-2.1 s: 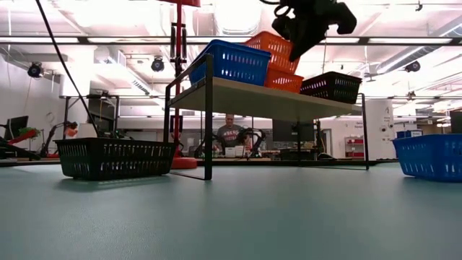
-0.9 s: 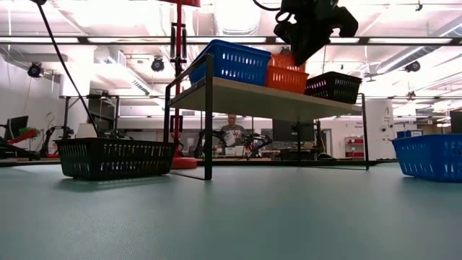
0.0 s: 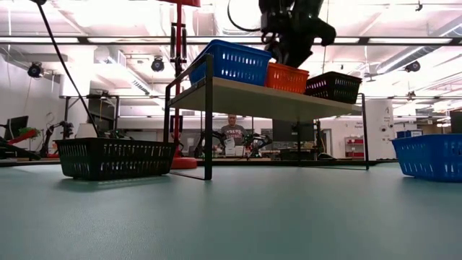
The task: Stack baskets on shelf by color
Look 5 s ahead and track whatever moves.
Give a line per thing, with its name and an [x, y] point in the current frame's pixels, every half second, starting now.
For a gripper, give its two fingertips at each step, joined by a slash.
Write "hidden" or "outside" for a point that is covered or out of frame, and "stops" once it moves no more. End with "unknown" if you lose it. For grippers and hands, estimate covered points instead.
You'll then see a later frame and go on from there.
orange plastic basket: [279, 80] [284, 79] [286, 78] stops
orange plastic basket: [279, 82] [284, 81] [286, 80] stops
robot's left gripper: outside outside outside outside outside outside outside outside outside [146, 26]/[146, 24] [145, 105]/[145, 104]
robot's right gripper: [284, 80]/[284, 80] [291, 74]/[291, 74] [277, 63]/[277, 63] [289, 59]/[289, 59] [320, 41]/[320, 41] [312, 69]/[312, 69] [313, 71]/[313, 71] [326, 19]/[326, 19] [371, 23]/[371, 23] [365, 4]/[365, 4] [367, 6]/[367, 6]

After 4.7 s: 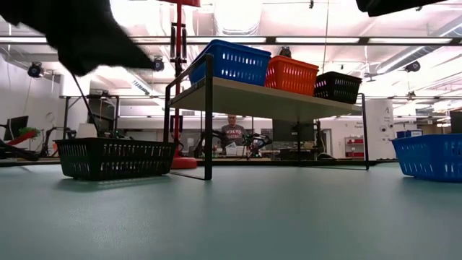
black plastic basket: [115, 157] [115, 157] [115, 157] [100, 151] [81, 100] [105, 38] [129, 24] [153, 26] [181, 29] [219, 18] [268, 0]
robot's left gripper: [155, 69]/[155, 68] [142, 112]/[143, 111] [135, 143]/[139, 147] [132, 150]/[132, 150] [36, 68]/[35, 68] outside outside outside outside outside outside
robot's right gripper: [366, 3]/[366, 3] [367, 7]/[367, 7] [369, 14]/[369, 14] [367, 8]/[367, 8] outside outside outside outside outside outside outside

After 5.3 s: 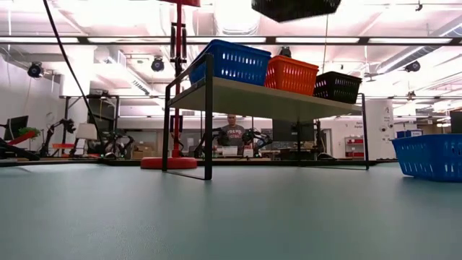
black plastic basket: [296, 0] [307, 24] [313, 45] [319, 57] [327, 67] [328, 68] [329, 71] [331, 74] [332, 77] [332, 81] [333, 85]
robot's right gripper: outside [321, 20]/[321, 20] [328, 39]/[328, 39] [333, 56]/[333, 56] [337, 65]/[337, 65] [337, 65]/[337, 65] [340, 67]/[337, 68] [339, 59]/[332, 61] [335, 49]/[332, 52] [338, 60]/[338, 60] [336, 65]/[336, 65]

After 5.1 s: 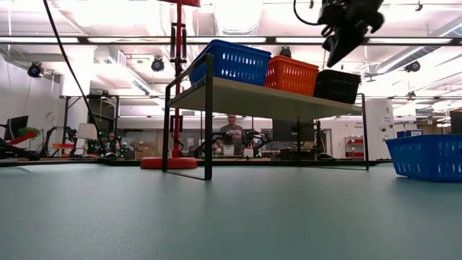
robot's left gripper: outside outside outside outside outside outside [94, 41]/[94, 13] outside outside outside outside
robot's right gripper: [329, 65]/[329, 65] [329, 75]/[329, 75] [340, 79]/[340, 79] [332, 56]/[332, 56] outside outside outside outside stops

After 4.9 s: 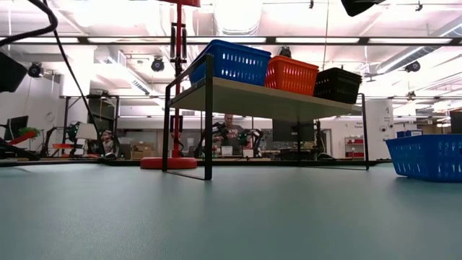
orange plastic basket: hidden [0, 124] [57, 57] [100, 51] [126, 51] [148, 49] [160, 40] [175, 33] [215, 48] [258, 9] [269, 0]
robot's left gripper: outside outside outside [61, 14]/[61, 14] [85, 31]/[85, 31] [124, 36]/[124, 36] [140, 33]/[140, 33] [157, 27]/[145, 25] outside outside outside

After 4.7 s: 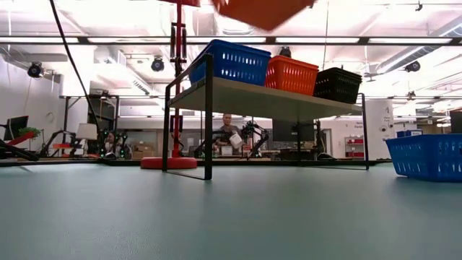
orange plastic basket: [266, 0] [271, 0] [273, 5] [276, 27] [279, 42] [281, 47] [282, 50] [283, 52] [284, 56] [286, 63] [287, 70]
robot's right gripper: outside outside outside [284, 10]/[284, 10] [287, 39]/[286, 39] [286, 40]/[286, 40] [286, 40]/[286, 40] [287, 40]/[282, 41] [293, 25]/[287, 28] [284, 31]/[284, 31] [294, 7]/[294, 7]

